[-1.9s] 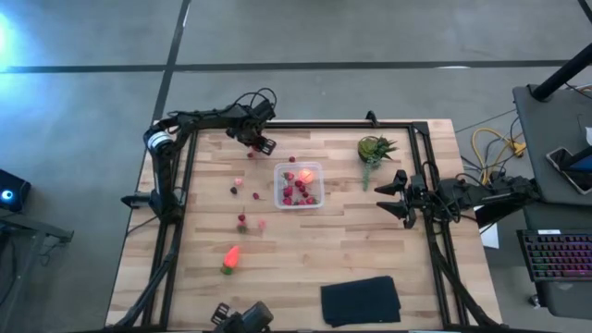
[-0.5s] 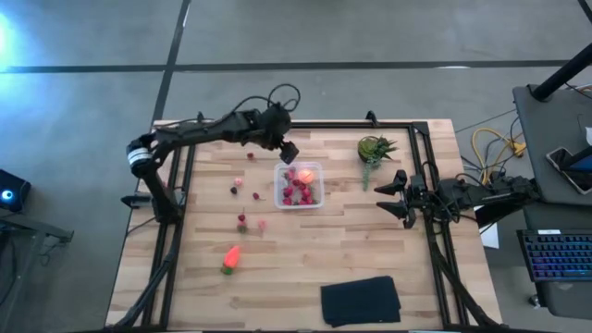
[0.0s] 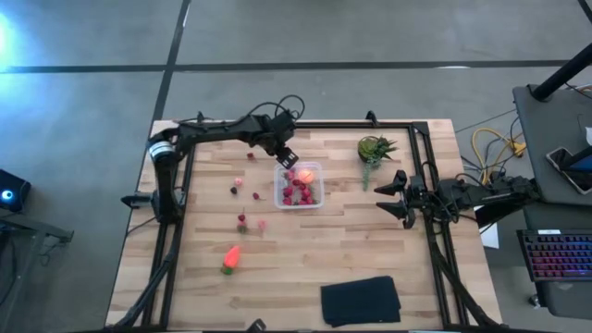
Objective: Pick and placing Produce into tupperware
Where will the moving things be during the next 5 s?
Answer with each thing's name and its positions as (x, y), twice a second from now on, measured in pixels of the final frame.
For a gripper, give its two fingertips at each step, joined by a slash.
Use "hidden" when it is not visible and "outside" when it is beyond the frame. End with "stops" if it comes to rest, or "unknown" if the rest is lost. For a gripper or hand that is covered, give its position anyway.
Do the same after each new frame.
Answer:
clear plastic container: (299, 185) (302, 192) (303, 196) (301, 203) (299, 209) stops
robot's left gripper: (283, 150)/(287, 155) (287, 160)/(292, 166) (289, 160)/(290, 169) (291, 164)/(291, 173) (295, 158)/(295, 167) (293, 157)/(293, 166) (295, 159)/(296, 168) (295, 161)/(296, 170) (295, 162)/(295, 167) (294, 157)/(295, 160) (296, 174)/(296, 178)

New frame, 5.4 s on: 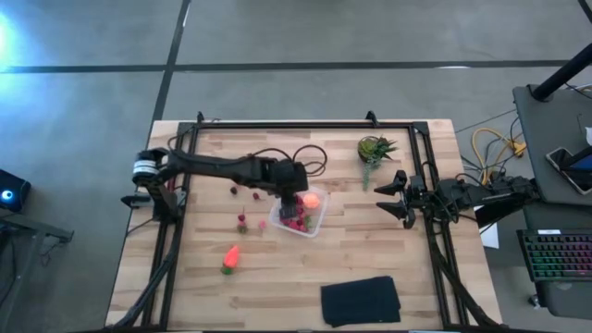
robot's left gripper: (298, 189)/(299, 196) (263, 160)/(269, 171) (247, 141)/(255, 147) (246, 152)/(255, 156) (249, 150)/(258, 154) (251, 149)/(259, 153) (249, 150)/(256, 157) stops

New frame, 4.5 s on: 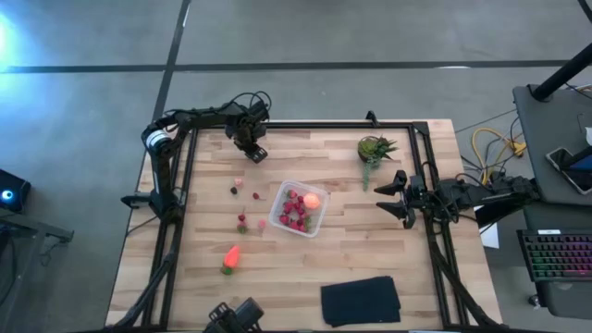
dark red cherry: (251, 155) hidden hidden hidden hidden (292, 205) stops
robot's left gripper: (251, 152)/(255, 156) (252, 153)/(254, 156) (252, 158)/(254, 160) (277, 165)/(278, 168) (292, 194)/(294, 197) (276, 195)/(277, 204) (255, 190)/(254, 201) stops

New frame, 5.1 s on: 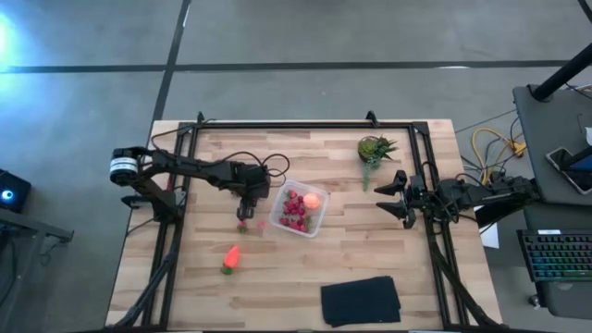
pink berry: hidden hidden (239, 182) (239, 182) (239, 182) (239, 182) hidden hidden hidden hidden (293, 196)
robot's left gripper: (260, 192)/(259, 199) (260, 194)/(259, 197) (279, 180)/(279, 184) (292, 190)/(293, 198) (249, 174)/(255, 183) (237, 169)/(246, 175) (232, 179)/(241, 186) (237, 179)/(244, 185) (240, 182)/(243, 185) (267, 173)/(269, 176) (291, 189)/(293, 197)

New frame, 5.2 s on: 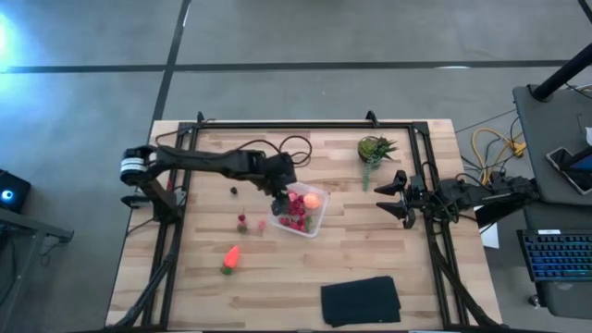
pink berry: (262, 225) (262, 225) (262, 225) (262, 225) (262, 224) (262, 224) (262, 223) hidden hidden (297, 210) (297, 210)
robot's left gripper: (289, 189)/(292, 200) (261, 206)/(257, 220) (259, 212)/(257, 225) (263, 216)/(262, 229) (265, 218)/(264, 231) (265, 217)/(265, 227) (270, 212)/(270, 218) (284, 194)/(284, 199) (297, 197)/(296, 207) (253, 181)/(256, 195) (234, 181)/(243, 191)

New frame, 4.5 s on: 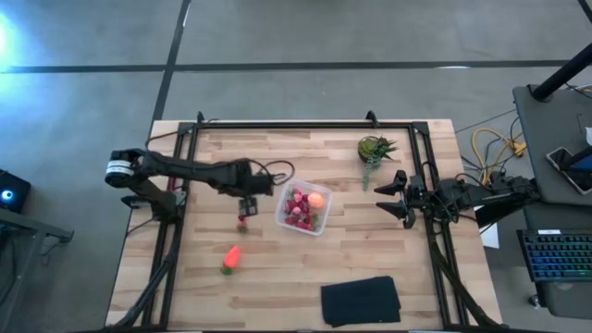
robot's left gripper: (253, 181)/(256, 195) (234, 181)/(243, 191) (232, 185)/(241, 193) (233, 187)/(241, 194) (235, 187)/(240, 191) (239, 188)/(242, 191) (289, 179)/(291, 183) (298, 201)/(301, 211) (249, 182)/(261, 192) (236, 207)/(251, 213) (236, 213)/(249, 218)

